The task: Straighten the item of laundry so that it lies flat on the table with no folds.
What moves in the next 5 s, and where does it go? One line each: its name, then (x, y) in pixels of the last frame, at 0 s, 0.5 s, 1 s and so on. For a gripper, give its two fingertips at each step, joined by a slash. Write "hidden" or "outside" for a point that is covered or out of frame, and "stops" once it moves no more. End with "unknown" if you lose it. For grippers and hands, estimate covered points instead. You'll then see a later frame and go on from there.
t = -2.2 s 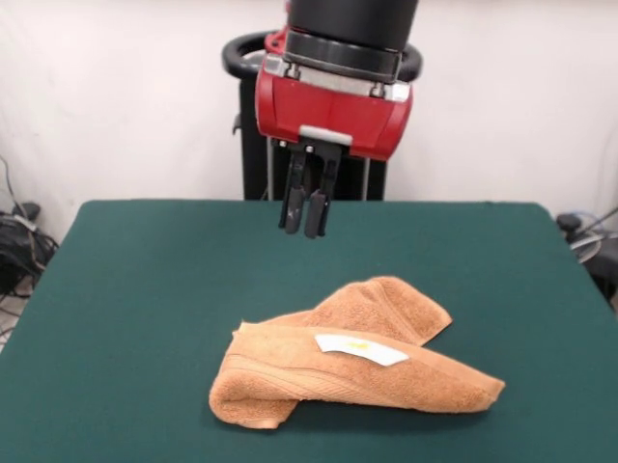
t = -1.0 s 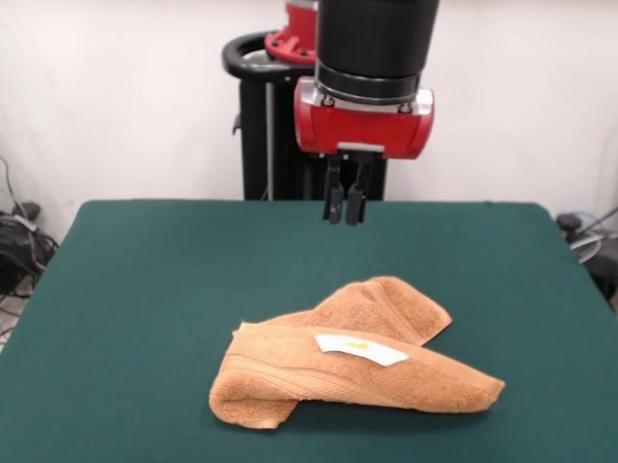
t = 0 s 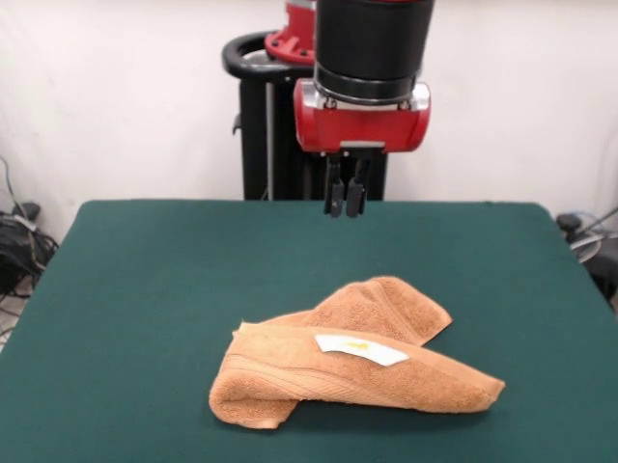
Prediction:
gripper: (349, 215)/(349, 215) (352, 208)/(352, 208) (375, 213)/(375, 213) (391, 216)/(391, 216) (390, 219)/(390, 219) (387, 225)/(387, 225) (387, 225)/(387, 225) (387, 225)/(387, 225) (394, 246)/(394, 246) (410, 273)/(410, 273) (418, 270)/(418, 270)

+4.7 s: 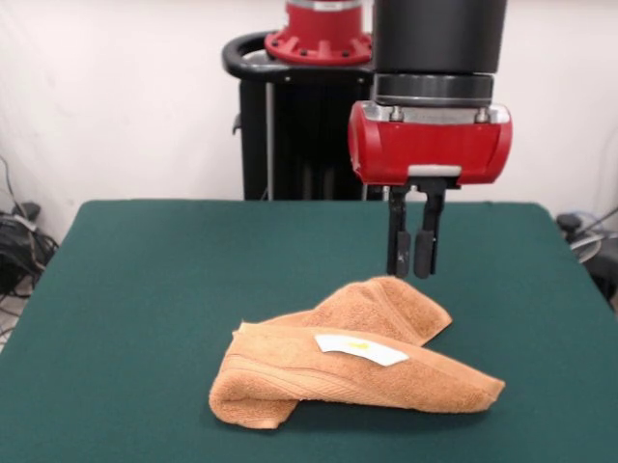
gripper: (415, 275)/(415, 275) (416, 266)/(416, 266) (421, 257)/(421, 257) (410, 247)/(410, 247) (401, 240)/(401, 240) (403, 250)/(403, 250) (406, 262)/(406, 262) (419, 262)/(419, 262) stops

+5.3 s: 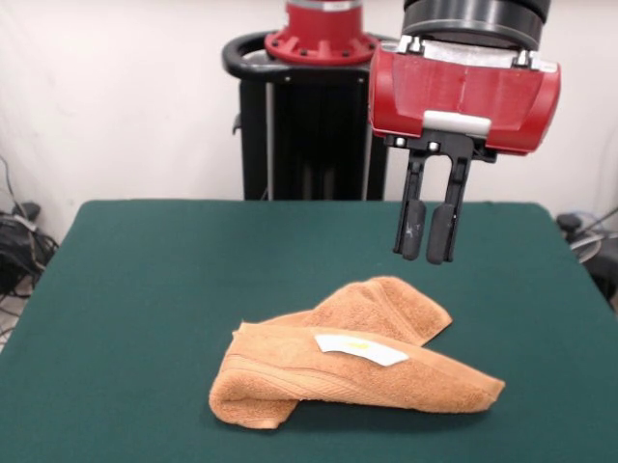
gripper: (423, 262)/(423, 262) (423, 262)/(423, 262) (404, 254)/(404, 254) (369, 245)/(369, 245) (336, 244)/(336, 244) (329, 238)/(329, 238) (326, 238)/(326, 238) (332, 244)/(332, 244) (349, 244)/(349, 244) (344, 247)/(344, 247) (342, 251)/(342, 251)

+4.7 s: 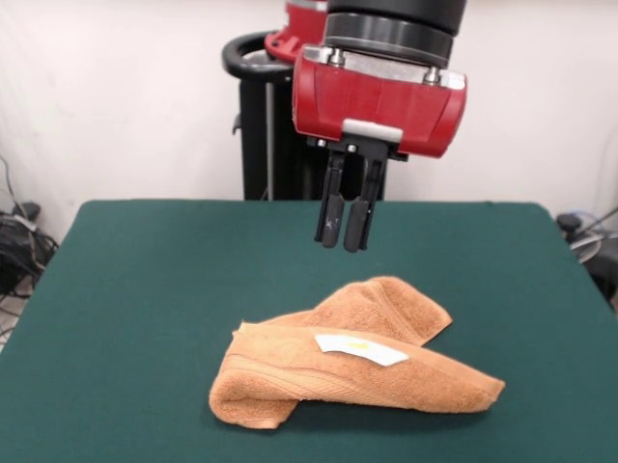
gripper: (343, 249)/(343, 249) (342, 252)/(342, 252) (353, 282)/(353, 282) (355, 333)/(355, 333) (426, 352)/(426, 352) (471, 374)/(471, 374) (460, 380)/(460, 380) (453, 355)/(453, 355) (458, 354)/(458, 354) (456, 351)/(456, 351) (454, 362)/(454, 362)

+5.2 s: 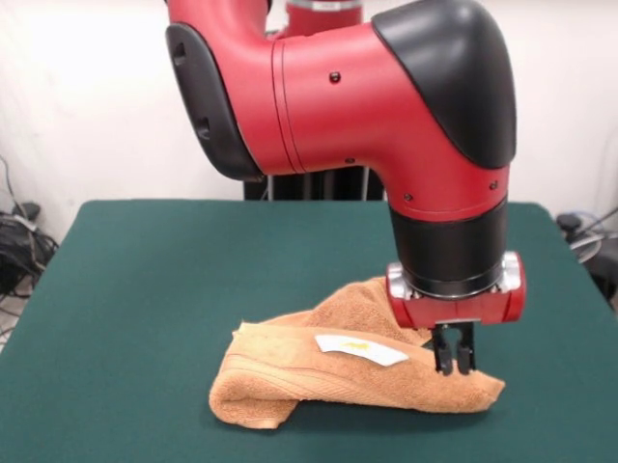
gripper: (462, 370)/(462, 370) (482, 372)/(437, 376) (487, 373)/(442, 376) (485, 377)/(442, 381) (477, 381)/(439, 385) (471, 380)/(436, 385) (467, 384)/(432, 389) (466, 384)/(433, 388) (449, 386)/(449, 386) (450, 387)/(448, 387) (465, 385)/(430, 390)

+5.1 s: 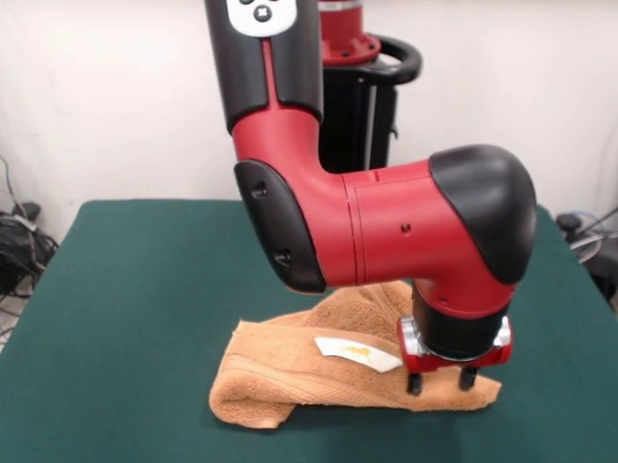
gripper: (466, 385)/(431, 390) (464, 381)/(429, 388) (488, 360)/(454, 373) (490, 359)/(456, 372) (500, 361)/(470, 379) (497, 362)/(470, 381) (497, 364)/(470, 383) (500, 370)/(472, 389) (533, 419)/(503, 438) (554, 396)/(525, 416) (515, 367)/(486, 385)

